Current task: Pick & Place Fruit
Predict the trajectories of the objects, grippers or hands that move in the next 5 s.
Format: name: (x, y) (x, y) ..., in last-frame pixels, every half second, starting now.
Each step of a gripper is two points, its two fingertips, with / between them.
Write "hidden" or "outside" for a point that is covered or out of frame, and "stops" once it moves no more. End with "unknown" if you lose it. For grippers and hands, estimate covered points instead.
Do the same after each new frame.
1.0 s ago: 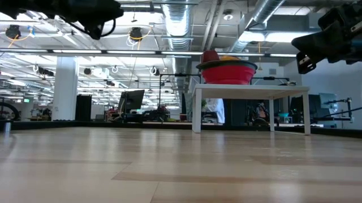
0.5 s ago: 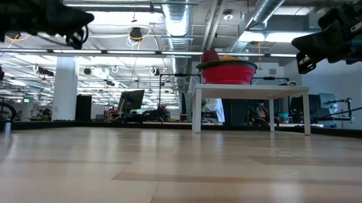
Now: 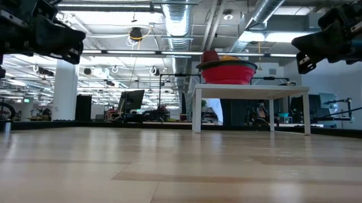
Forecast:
robot's left gripper: (84, 36)/(84, 36) (85, 47)/(85, 47) (82, 41)/(82, 41) (91, 46)/(91, 46) stops

